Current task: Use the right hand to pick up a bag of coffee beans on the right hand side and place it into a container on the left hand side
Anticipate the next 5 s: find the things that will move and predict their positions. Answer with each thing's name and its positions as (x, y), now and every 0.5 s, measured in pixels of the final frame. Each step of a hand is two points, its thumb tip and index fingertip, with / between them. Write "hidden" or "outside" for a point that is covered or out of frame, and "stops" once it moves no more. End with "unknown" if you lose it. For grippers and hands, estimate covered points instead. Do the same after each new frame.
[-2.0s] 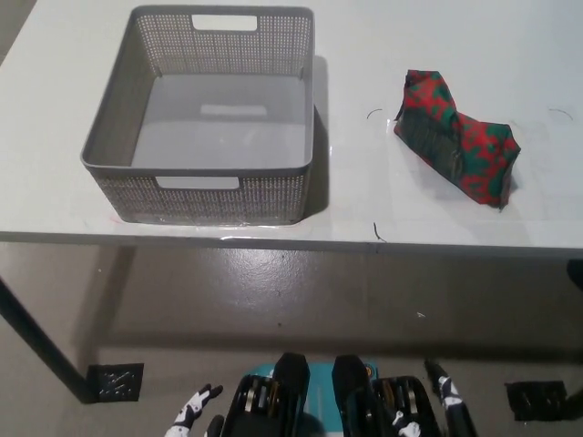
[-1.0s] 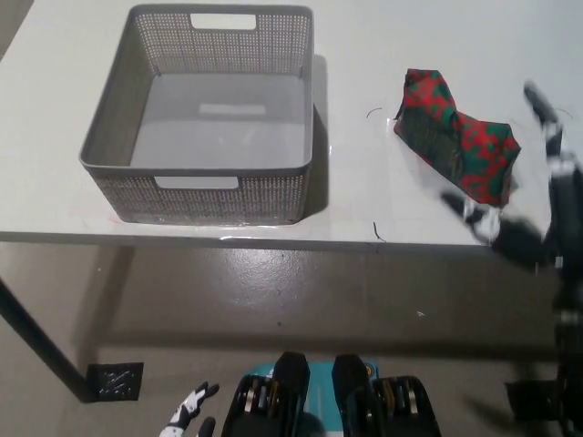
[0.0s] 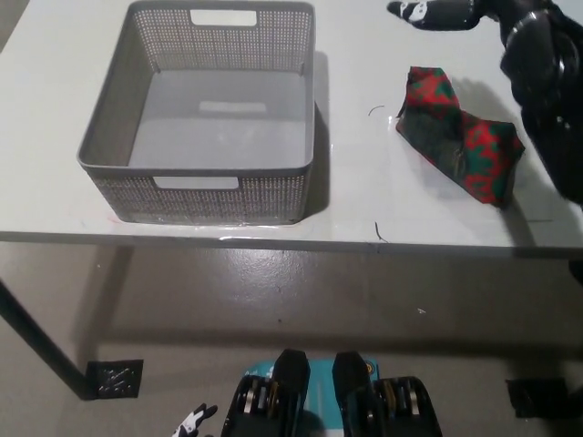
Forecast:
red and green coffee bag: (457, 140) (457, 140) (457, 140) (457, 140) (457, 140) (457, 140) (456, 140) (450, 142) (450, 138) (454, 132) (452, 106)
left hand: (209, 435)/(216, 408) (197, 435)/(207, 406) (201, 422)/(209, 385) (203, 415)/(210, 375) (200, 413)/(207, 374) (198, 414)/(206, 374) (197, 410)/(204, 370) (192, 403)/(201, 363) (189, 394)/(198, 353) stops
right hand: (389, 7)/(451, 0) (434, 35)/(466, 0) (430, 54)/(455, 0) (426, 70)/(447, 8) (437, 105)/(458, 48) (439, 122)/(461, 68) (428, 141)/(451, 90) (418, 151)/(443, 105) (430, 141)/(448, 99) (439, 132)/(459, 90) (439, 104)/(462, 68)

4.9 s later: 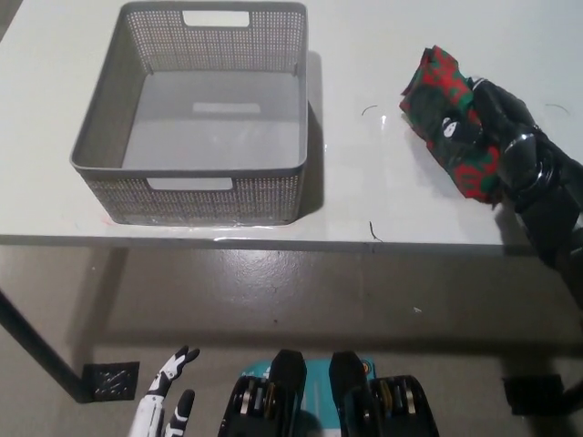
red and green coffee bag: (455, 127) (437, 24) (332, 7) (238, 34) (215, 86) (225, 115) stops
left hand: (189, 391)/(199, 351) (189, 391)/(197, 352) (195, 387)/(203, 350) (206, 385)/(215, 348) (213, 384)/(223, 348) (214, 385)/(225, 349) (214, 387)/(224, 351) (211, 384)/(221, 350) (198, 366)/(208, 332) (180, 337)/(189, 302) (177, 309)/(186, 275)
right hand: (443, 126)/(465, 85) (423, 15)/(446, 0) (313, 4)/(337, 0) (222, 23)/(246, 0) (189, 36)/(219, 0) (196, 22)/(240, 0) (258, 58)/(309, 12) (358, 213)/(409, 111) (381, 363)/(440, 265) (353, 398)/(410, 307) (349, 371)/(408, 284)

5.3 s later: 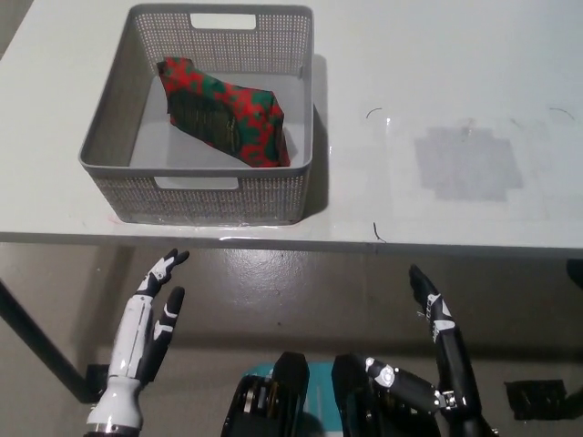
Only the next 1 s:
left hand: (179, 288)/(189, 253) (202, 282)/(202, 246) (219, 287)/(212, 251)
right hand: (352, 358)/(413, 267) (373, 329)/(413, 256) (389, 318)/(408, 259)

